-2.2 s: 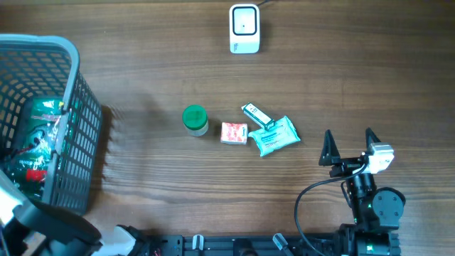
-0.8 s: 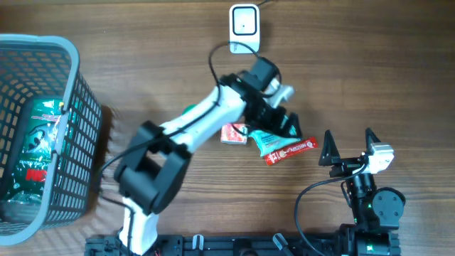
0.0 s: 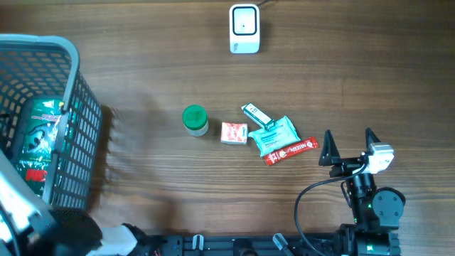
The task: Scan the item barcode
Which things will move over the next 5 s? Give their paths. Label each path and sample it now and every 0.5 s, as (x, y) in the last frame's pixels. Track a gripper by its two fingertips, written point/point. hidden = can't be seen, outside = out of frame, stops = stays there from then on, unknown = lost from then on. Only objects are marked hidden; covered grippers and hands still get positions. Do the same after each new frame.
green 3M gloves packet: (34, 151) (34, 151) (34, 155) (21, 87) (93, 107) (187, 153) (205, 162) stops
robot's left gripper: outside (39, 152)/(16, 130) (48, 155)/(46, 153) outside (178, 132)/(178, 132) (194, 154)/(222, 130) outside (50, 42)/(124, 52) outside/(69, 194) outside/(63, 239) (36, 149)/(100, 145)

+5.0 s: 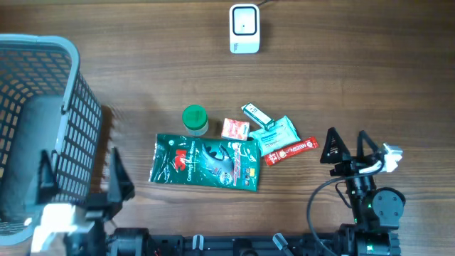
slim green and white pack: (258, 116) (258, 116) (258, 116) (258, 116) (258, 116) (258, 116) (259, 116) (264, 121) (263, 141) (259, 138) (251, 116)
robot's left gripper: (36, 149)/(100, 145) (118, 126)/(161, 134) (123, 134)/(162, 139) (130, 131)/(169, 142) stops
robot's right gripper: (331, 129)/(357, 132) (292, 160)/(302, 151) (302, 155)/(325, 151) (311, 170)/(332, 183) (310, 147)/(332, 171) (254, 121)/(283, 116) (256, 124)/(267, 119) (265, 127)/(266, 128) (267, 136)/(267, 142) (263, 135)/(264, 141) (254, 122)/(257, 121)

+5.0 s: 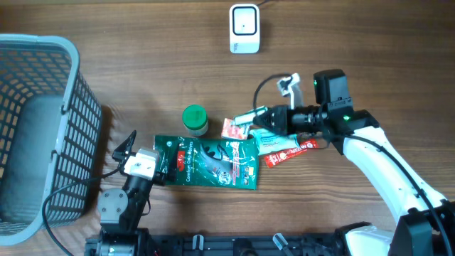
slim green and white pack: (251, 116) (242, 111) (233, 107) (227, 102) (227, 102) (232, 97) (246, 112) (242, 129) (242, 48) (241, 9) hidden
robot's right gripper: (254, 122)/(257, 121) (248, 121)/(246, 115) (245, 113)/(245, 104) (263, 99)/(286, 111) (225, 112)/(248, 96) (226, 98)/(232, 94) (239, 107)/(243, 112) (236, 125)/(240, 129) (242, 42)/(247, 43) (249, 12)/(254, 12) (387, 54)/(392, 57)

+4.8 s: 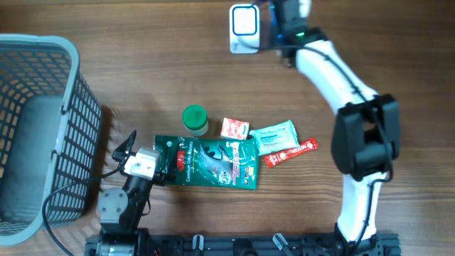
green 3M gloves packet: (205, 162) (205, 162) (205, 162) (205, 162) (205, 162) (198, 165) (193, 167) stops
light teal wipes packet: (274, 138) (274, 138) (274, 138) (274, 138) (274, 138) (269, 128) (277, 129) (294, 155) (294, 185) (293, 208) (287, 204)
robot's right gripper: (290, 32)/(295, 33) (448, 100)/outside (329, 76)/(355, 101) (293, 123)/(327, 137) (275, 129)/(307, 131) (276, 141)/(277, 141) (297, 125)/(298, 125) (295, 189)/(296, 191) (283, 162)/(283, 162) (289, 178)/(312, 190) (289, 203)/(297, 208)

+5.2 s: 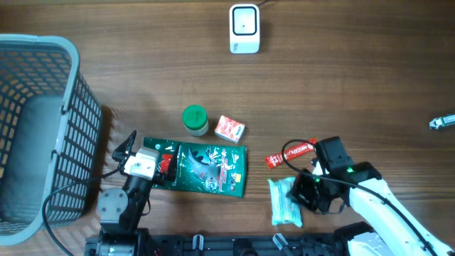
red Nescafe sachet: (291, 153) (291, 153) (291, 153) (292, 153) (296, 156) (300, 159) stops
green 3M gloves packet: (193, 167) (193, 167) (193, 167) (193, 167) (193, 167) (193, 167) (193, 167) (193, 167) (189, 167) (182, 168) (176, 170)
light teal wipes packet: (285, 202) (282, 192) (284, 193) (281, 190) (273, 165) (266, 144) (266, 143) (265, 143) (267, 143) (267, 145) (264, 148)
robot's right gripper: (287, 195)/(291, 199) (284, 162)/(290, 166) (259, 190)/(284, 190) (277, 194)/(278, 194) (260, 148)/(270, 145) (245, 142)/(278, 154) (262, 155)/(293, 137) (256, 170)/(279, 148) (243, 159)/(259, 143) (247, 158)/(264, 147) (256, 161)/(257, 161)

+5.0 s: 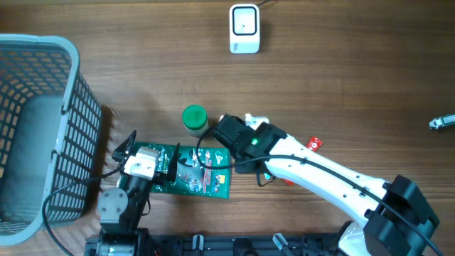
slim green and white pack: (446, 121) (446, 121) (446, 121) (446, 121) (446, 121) (446, 121) (446, 121) (446, 121) (446, 123) (449, 135) hidden
light teal wipes packet: (264, 148) (272, 153) (272, 153) (273, 154) (256, 151) (259, 122) (266, 32) (247, 14) (433, 47) (452, 114) hidden
robot's right gripper: (256, 161)/(257, 161) (265, 167)/(295, 194) (274, 157)/(286, 189) (267, 155)/(273, 176) (256, 147)/(257, 147) (263, 153)/(264, 153) (276, 26)/(277, 25) (260, 12)/(261, 11) outside outside (407, 1)/outside

